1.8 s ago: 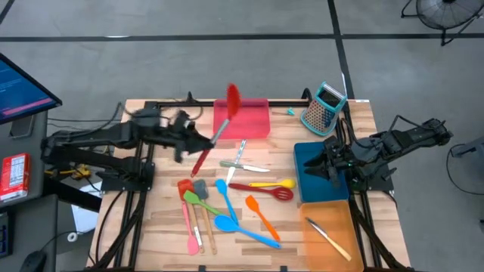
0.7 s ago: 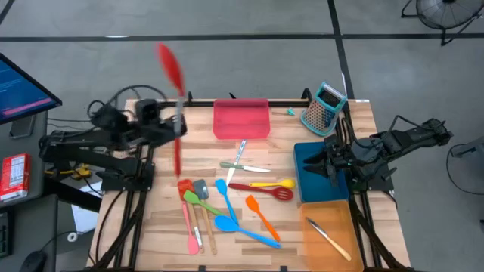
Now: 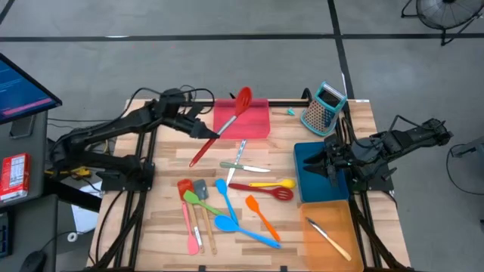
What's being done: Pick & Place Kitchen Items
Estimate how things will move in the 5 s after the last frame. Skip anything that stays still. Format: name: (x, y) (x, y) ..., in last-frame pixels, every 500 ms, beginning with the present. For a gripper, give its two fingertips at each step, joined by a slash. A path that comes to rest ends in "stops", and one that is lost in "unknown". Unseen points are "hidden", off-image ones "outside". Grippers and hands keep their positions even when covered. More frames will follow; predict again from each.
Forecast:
red slotted spoon with metal shaft: (225, 123) (228, 106) (226, 107) (226, 106) (228, 106) (229, 108) (229, 110) (228, 112) (227, 115) stops
robot's left gripper: (219, 136)/(220, 136) (221, 117)/(221, 118) (210, 112)/(211, 113) (212, 112)/(213, 113) (215, 107)/(216, 109) (217, 110)/(218, 112) (219, 111)/(219, 114) (226, 112)/(226, 116) (225, 98)/(229, 106) (203, 119)/(205, 129) (206, 173)/(206, 184)
robot's right gripper: (303, 168)/(304, 162) (303, 167)/(304, 162) (301, 161)/(303, 156) stops

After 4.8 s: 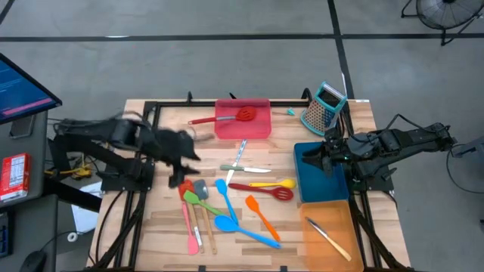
large blue spoon: (244, 231) (244, 231) (244, 231) (244, 231) (244, 231) (245, 232) (244, 232) (244, 230) (245, 224) (247, 209) (231, 183)
robot's left gripper: (200, 161)/(200, 172) (215, 187)/(215, 199) (239, 200)/(237, 211) (243, 213)/(241, 224) (253, 221)/(251, 232) (252, 225)/(249, 235) (246, 225)/(243, 235) (242, 223)/(240, 230) (242, 223)/(242, 224) (249, 212)/(249, 212) (219, 176)/(219, 176)
robot's right gripper: (301, 159)/(303, 154) (302, 164)/(303, 159) (305, 168)/(306, 163) (304, 168)/(306, 163) (300, 174)/(302, 168) (303, 176)/(304, 171) (306, 181)/(306, 175) (307, 183)/(307, 177) (307, 183)/(307, 177) (311, 179)/(309, 173) (327, 164)/(322, 156)

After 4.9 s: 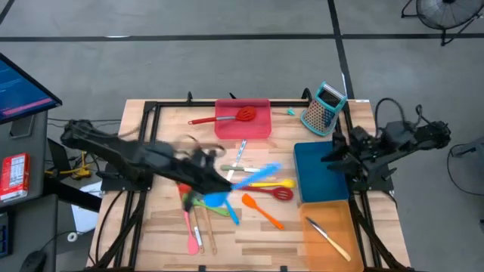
large blue spoon: (237, 187) (203, 167) (160, 158) (199, 160) (231, 118) (238, 116) (237, 86) (235, 65) (234, 55) stops
robot's left gripper: (232, 186)/(231, 186) (189, 156)/(188, 157) (163, 169)/(162, 169) (197, 166)/(197, 166) (227, 123)/(227, 124) (230, 120)/(230, 120) (234, 96)/(234, 97) (225, 61)/(226, 61) (231, 59)/(232, 59) (234, 61)/(234, 61) (235, 63)/(235, 63)
robot's right gripper: (325, 167)/(320, 160) (323, 154)/(319, 146) (307, 155)/(305, 146) (296, 160)/(294, 151) (295, 160)/(292, 152) (293, 160)/(291, 152) (291, 152)/(291, 144) (289, 146)/(290, 138) (281, 99)/(284, 95) (248, 88)/(252, 80) (237, 88)/(240, 80)

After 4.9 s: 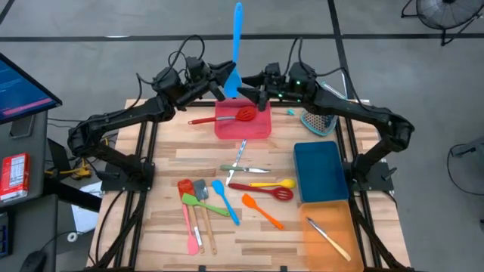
large blue spoon: (235, 55) (241, 63) (244, 66) (254, 81) (266, 103) (271, 120) (269, 143) (263, 151) (260, 153) stops
robot's left gripper: (234, 62)/(235, 62) (240, 70)/(240, 70) (241, 74)/(241, 74) (243, 87)/(243, 90) (238, 84)/(239, 89) (230, 85)/(229, 90) (231, 97)/(229, 103) (236, 119)/(234, 125) (241, 137)/(238, 142) (243, 138)/(241, 144) (241, 143)/(239, 149)
robot's right gripper: (237, 88)/(240, 80) (238, 92)/(239, 86) (239, 92)/(239, 92) (262, 101)/(262, 101) (276, 119)/(276, 119) (288, 132)/(288, 132) (288, 150)/(288, 150) (281, 156)/(281, 156) stops

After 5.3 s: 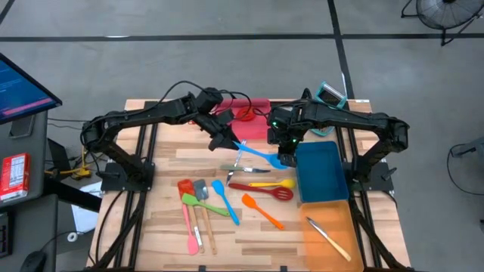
large blue spoon: (259, 154) (259, 153) (259, 153) (256, 145) (249, 125) (242, 115) (237, 123) (232, 128) stops
robot's left gripper: (240, 144)/(239, 148) (239, 143)/(239, 147) (239, 144)/(239, 145) (240, 141)/(240, 142) (236, 122)/(237, 123) (228, 115)/(229, 116) (225, 121)/(226, 122) (221, 116)/(226, 120) (210, 94)/(215, 99) (191, 105)/(193, 111) (210, 148)/(210, 155)
robot's right gripper: (279, 158)/(279, 158) (279, 157)/(279, 157) (278, 157)/(278, 157) (277, 159)/(277, 153) (284, 135)/(286, 125) (299, 122)/(301, 114) (300, 125)/(302, 118) (299, 125)/(301, 118) (300, 121)/(304, 113) (326, 107)/(327, 95) (335, 118)/(335, 107)

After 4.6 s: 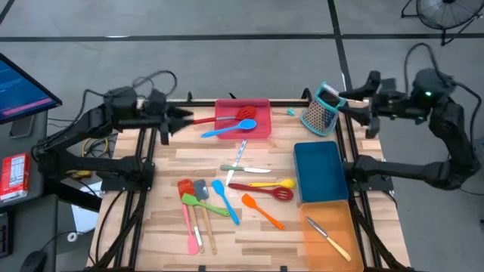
green spatula: (203, 205) (203, 205) (203, 205) (203, 205) (203, 205) (203, 205) (203, 205) (203, 202) (203, 202) (208, 187) (218, 151)
robot's left gripper: (195, 115)/(196, 121) (210, 150)/(210, 157) (198, 172)/(199, 179) (197, 192)/(197, 200) (202, 196)/(202, 207) (210, 199)/(210, 210) (214, 203)/(213, 213) (211, 204)/(211, 209) (212, 204)/(212, 204) (219, 187)/(219, 188) (223, 138)/(223, 138)
robot's right gripper: (334, 109)/(335, 97) (331, 120)/(331, 110) (321, 125)/(321, 117) (321, 126)/(321, 118) (320, 127)/(320, 119) (319, 129)/(320, 122) (319, 129)/(320, 122) (319, 129)/(320, 122) (320, 128)/(320, 122) (318, 128)/(318, 123) (289, 133)/(291, 128)

